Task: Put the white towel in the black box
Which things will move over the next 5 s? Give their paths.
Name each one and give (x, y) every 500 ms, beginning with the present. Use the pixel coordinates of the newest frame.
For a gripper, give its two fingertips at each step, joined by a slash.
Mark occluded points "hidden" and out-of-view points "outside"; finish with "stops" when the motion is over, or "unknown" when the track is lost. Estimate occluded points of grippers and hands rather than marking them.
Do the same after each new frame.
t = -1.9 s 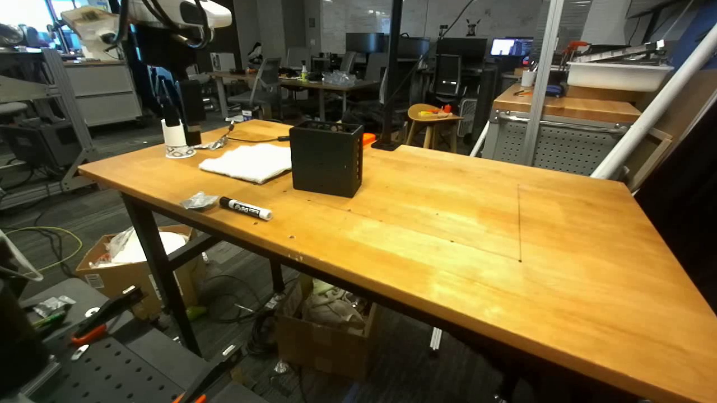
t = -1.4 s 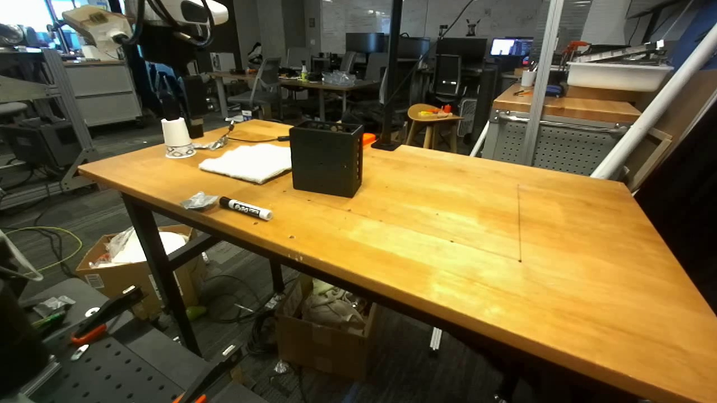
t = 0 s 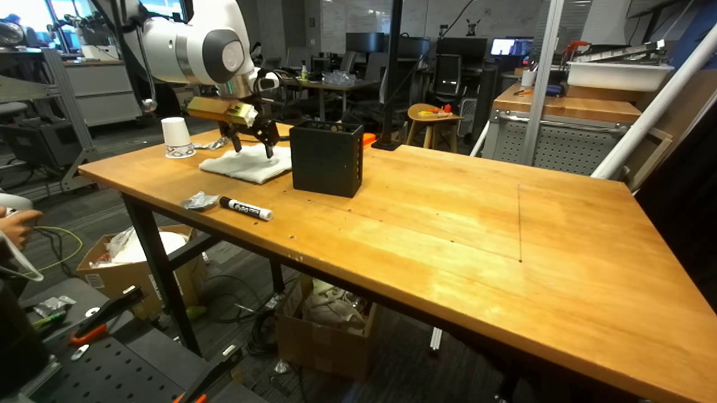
white towel: (249, 162) (249, 163) (251, 161) (256, 149) (274, 117) (291, 112) (307, 116) (324, 120) (313, 119) (295, 117) (269, 121)
black box: (326, 159) (326, 159) (326, 159) (326, 159) (326, 159) (326, 159) (326, 159) (326, 159) (313, 158) (295, 158) (269, 159)
gripper: (269, 157)/(240, 152) (266, 172)/(242, 170) (256, 169)/(250, 168) (256, 152)/(256, 152) (271, 118)/(271, 118) (322, 101)/(322, 101) (339, 119)/(339, 119) (333, 137)/(333, 137) (329, 139)/(329, 139) (296, 148)/(296, 148) (266, 156)/(266, 156)

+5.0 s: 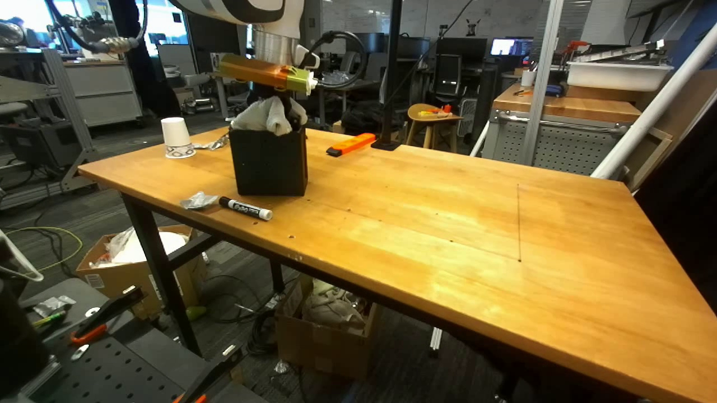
white towel: (269, 121) (258, 123) (258, 122) (259, 121) (259, 121) (259, 119) (259, 119) (259, 120) (259, 124) (260, 134) (259, 134)
gripper: (266, 156)/(266, 156) (252, 160)/(252, 160) (255, 155)/(249, 154) (265, 121)/(235, 114) (265, 107)/(235, 100) (254, 106)/(248, 105) (251, 104)/(250, 104) (251, 111)/(251, 110) (253, 128)/(253, 128) (252, 153)/(252, 153) (249, 156)/(249, 156)

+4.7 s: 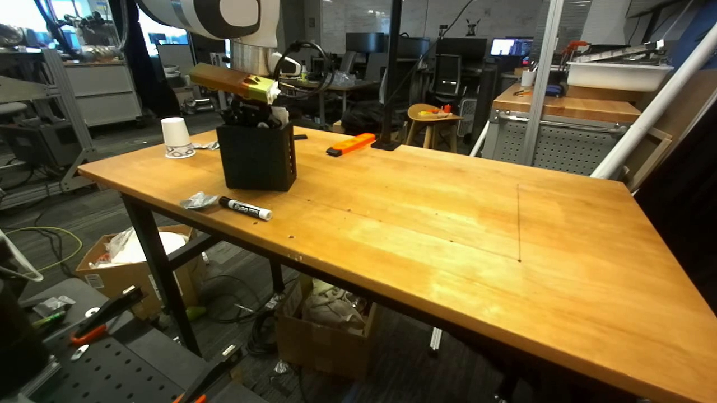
white towel: (259, 135) (259, 133) (261, 128) (261, 127) (261, 127) (261, 127) (258, 138) (249, 148) (240, 154) (237, 157) (234, 158)
black box: (258, 154) (257, 152) (258, 152) (258, 152) (258, 152) (258, 152) (256, 154) (247, 156) (239, 157) (235, 156) (233, 156)
gripper: (251, 157)/(251, 157) (250, 149)/(249, 149) (254, 106)/(253, 106) (257, 90)/(257, 90) (260, 105)/(259, 105) (264, 116)/(263, 116) (264, 133)/(264, 133) (246, 148)/(246, 148) (236, 155)/(235, 155) (230, 165)/(229, 165) (228, 161)/(228, 161)

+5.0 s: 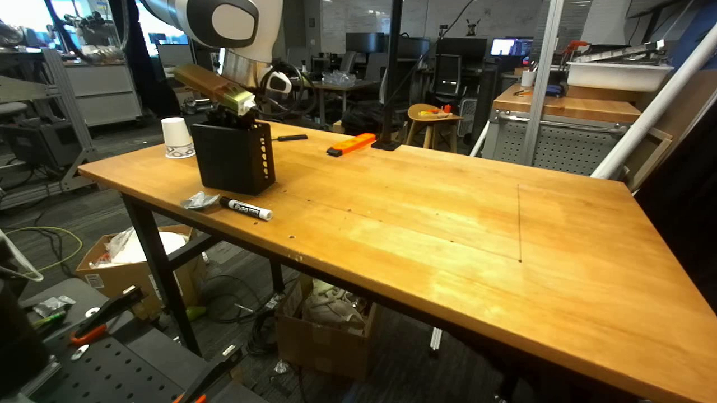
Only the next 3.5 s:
gripper: (228, 161)/(228, 161) (234, 134)/(234, 134) (235, 123)/(235, 123) (234, 138)/(233, 138) (230, 156)/(230, 156) (228, 163)/(228, 163) (230, 155)/(230, 155) (242, 120)/(242, 120)

